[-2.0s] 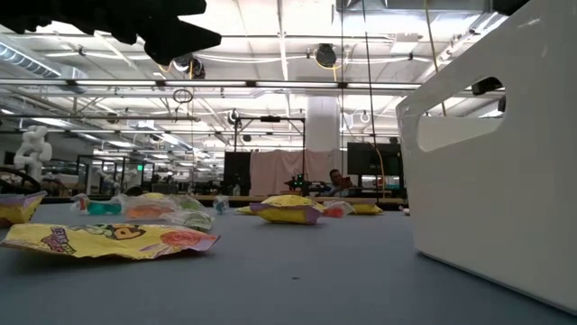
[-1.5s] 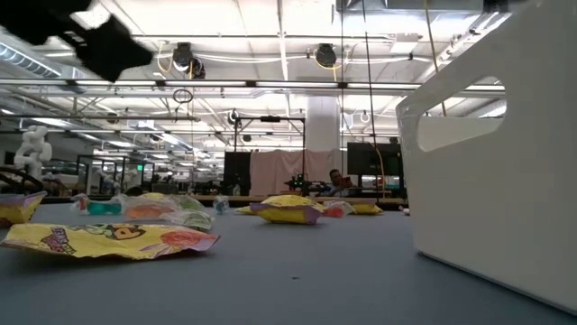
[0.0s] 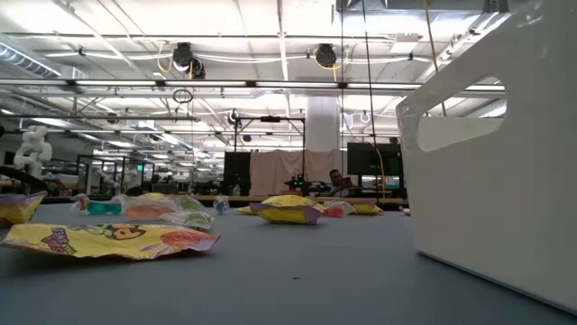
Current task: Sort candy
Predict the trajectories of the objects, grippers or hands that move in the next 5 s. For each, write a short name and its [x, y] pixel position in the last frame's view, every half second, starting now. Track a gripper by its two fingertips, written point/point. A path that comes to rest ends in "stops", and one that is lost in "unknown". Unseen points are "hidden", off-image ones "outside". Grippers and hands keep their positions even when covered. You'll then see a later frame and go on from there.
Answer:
robot's left gripper: outside outside [25, 143]/outside outside outside outside outside outside outside outside outside
robot's right gripper: outside outside outside outside/[294, 1] outside outside outside outside outside outside [369, 11]/[368, 14]

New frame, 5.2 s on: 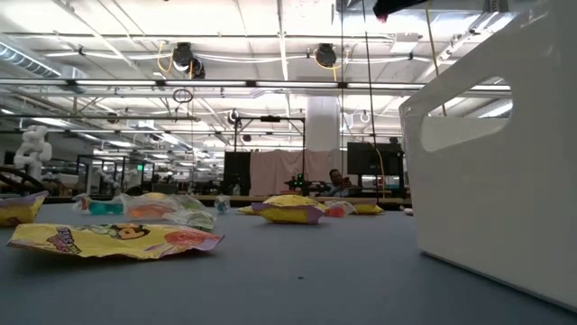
pink wrapped candy roll: [380, 9] [387, 18] [388, 19] [408, 27] [457, 44] hidden hidden hidden hidden hidden hidden
robot's left gripper: outside outside outside outside outside outside outside outside [263, 26]/[264, 19] [292, 73]/[287, 74] [264, 125]/[269, 128]
robot's right gripper: [374, 20]/[373, 21] [382, 32]/[379, 31] [381, 30]/[380, 33] [384, 35]/[385, 39] [457, 93]/[457, 92] [493, 129]/[491, 127] [506, 146]/[503, 145] [517, 153]/[511, 150] [533, 143]/[523, 143] [490, 38]/[482, 50] outside

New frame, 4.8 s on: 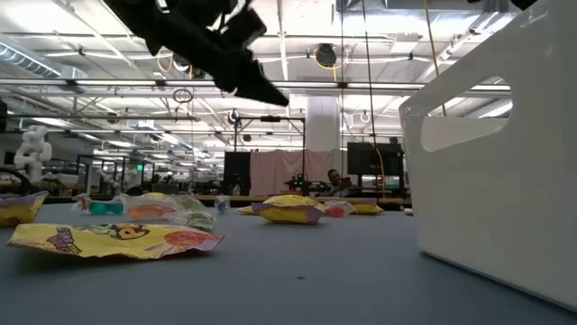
robot's left gripper: [284, 103]/[284, 105] [285, 136]/[288, 140] [278, 191]/[279, 196] [276, 191]/[279, 195] [274, 202]/[278, 206] [289, 200]/[290, 202] [288, 193]/[286, 197] [280, 204]/[276, 207] [283, 200]/[279, 203] [283, 205]/[279, 207] [275, 209]/[271, 211]
robot's right gripper: outside/[464, 2] outside/[444, 6] outside outside/[420, 4] [401, 8]/[401, 20] [406, 6]/[404, 19] [410, 5]/[408, 19] [415, 4]/[410, 19] stops

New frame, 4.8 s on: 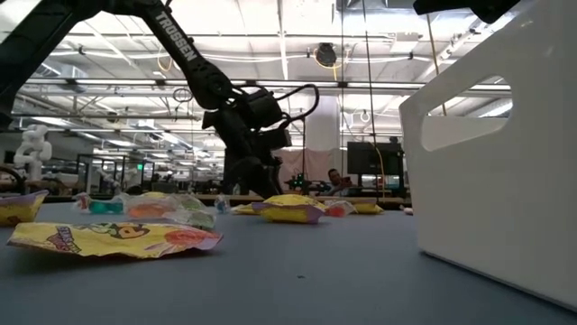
pink wrapped candy roll: hidden hidden hidden [297, 182] [299, 168] [302, 151] [305, 133] [309, 127] [313, 125] hidden hidden
robot's left gripper: [280, 205]/[277, 206] [276, 210]/[274, 211] [278, 208]/[277, 209] [285, 187]/[284, 188] [296, 139]/[295, 139] [303, 126]/[302, 126] [304, 125]/[303, 125] [304, 124]/[302, 124] [296, 104]/[287, 96] [270, 64]/[259, 53] [256, 70]/[245, 58]
robot's right gripper: [416, 2]/[412, 17] outside/[412, 15] outside/[412, 15] outside/[412, 15] [374, 59]/[378, 68] [336, 109]/[348, 109] [316, 132]/[325, 132] [319, 132]/[320, 132] [331, 116]/[332, 116] [380, 51]/[378, 53] outside

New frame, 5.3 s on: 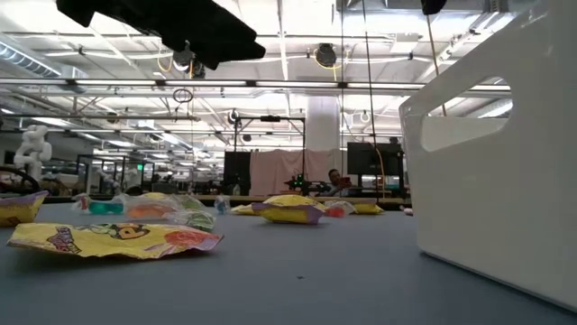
robot's left gripper: [262, 50]/[253, 35] [266, 41]/[257, 24] [268, 36]/[259, 19] [267, 37]/[259, 19] [267, 37]/[259, 19] [267, 37]/[259, 19] [268, 43]/[259, 26] [272, 49]/[264, 33] [274, 42]/[267, 25] stops
robot's right gripper: outside outside outside outside outside [365, 11]/[366, 17] [374, 0]/[374, 6] [439, 28]/[437, 35] [489, 108]/[488, 112] [529, 162]/[527, 164] [554, 183]/[551, 184]

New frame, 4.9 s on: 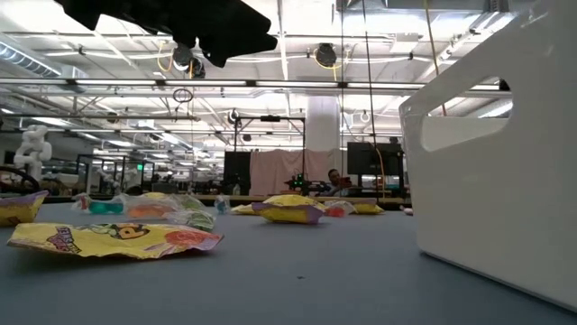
pink wrapped candy roll: [411, 211] [411, 211] [411, 211] [411, 211] [411, 211] [411, 211] [408, 212] [402, 192] [398, 142] [357, 63] [320, 30]
robot's left gripper: [274, 42]/[267, 26] [274, 42]/[267, 26] [279, 41]/[273, 26] [276, 52]/[270, 38] [268, 64]/[259, 51] [263, 68]/[253, 52] [263, 68]/[253, 52] [263, 68]/[253, 52] [270, 61]/[265, 45] [279, 37]/[276, 18] [283, 22]/outside
robot's right gripper: [544, 179]/[541, 180] [543, 154]/[541, 158] [441, 91]/[450, 95] [401, 159]/[416, 158] [402, 194]/[419, 188] [407, 211]/[423, 205] [408, 221]/[418, 218] [415, 215]/[417, 215] [392, 144]/[393, 145] [353, 65]/[353, 67] [305, 43]/[305, 45]

